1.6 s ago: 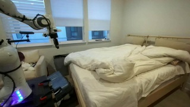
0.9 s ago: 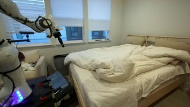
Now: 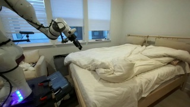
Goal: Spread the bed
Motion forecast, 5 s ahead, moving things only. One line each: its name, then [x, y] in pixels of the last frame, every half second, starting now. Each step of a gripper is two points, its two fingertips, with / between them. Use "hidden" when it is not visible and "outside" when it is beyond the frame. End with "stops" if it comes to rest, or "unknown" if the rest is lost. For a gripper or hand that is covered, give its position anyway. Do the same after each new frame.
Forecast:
gripper: [81, 49]/[82, 48] [91, 51]/[91, 48] [97, 53]/[95, 50] [101, 57]/[99, 54] [102, 58]/[100, 55] [101, 54]/[100, 50] [101, 55]/[100, 52] [102, 63]/[101, 59] [105, 66]/[104, 62] [104, 66]/[103, 61] [105, 67]/[104, 65]

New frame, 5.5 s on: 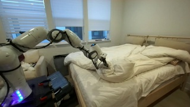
white duvet: [125, 60] [125, 60] [125, 60] [124, 60] [124, 60] [123, 61] [123, 61] [122, 62] [122, 62] [122, 62] [121, 63]
gripper: [108, 67]/[108, 66] [108, 63]/[108, 63] [106, 63]/[106, 63] [100, 63]/[100, 63] [88, 63]/[88, 63] [80, 65]/[80, 65] [78, 66]/[80, 66] [84, 65]/[88, 64] [91, 65]/[94, 63] [92, 61]/[93, 58] [87, 60]/[89, 58]

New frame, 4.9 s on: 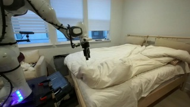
gripper: [88, 60]/[90, 58] [88, 58]/[89, 56] [97, 56]/[96, 53] [100, 62]/[98, 59] [100, 62]/[98, 59] [99, 63]/[96, 61] [97, 69]/[94, 67] [98, 74]/[95, 72] [99, 74]/[98, 73] [100, 73]/[100, 73] [106, 71]/[106, 71]

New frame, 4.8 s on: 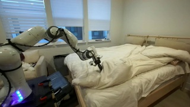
white duvet: [120, 63] [120, 63] [121, 63] [120, 64] [120, 64] [120, 65] [119, 67] [118, 68] stops
gripper: [103, 72]/[103, 72] [112, 70]/[112, 70] [118, 72]/[118, 72] [120, 80]/[120, 80] [115, 90]/[115, 90] [109, 94]/[109, 94] [107, 98]/[107, 95] [114, 96]/[113, 89] [119, 81]/[115, 76] [115, 76]/[110, 72] [110, 75]/[105, 71]

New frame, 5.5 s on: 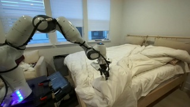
white duvet: [118, 68] [118, 68] [118, 68] [119, 69] [119, 70] [120, 71] [120, 72] [121, 72] [122, 73] [123, 74] [125, 74]
gripper: [107, 79]/[102, 75] [106, 81]/[104, 79] [108, 80]/[108, 80] [118, 80]/[118, 79] [126, 86]/[126, 85] [123, 96]/[123, 96] [112, 103]/[112, 102] [107, 105]/[108, 105] outside outside outside

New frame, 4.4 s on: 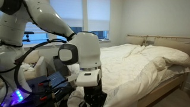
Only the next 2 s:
gripper: outside outside outside outside/[112, 97] [111, 88]/[114, 78]

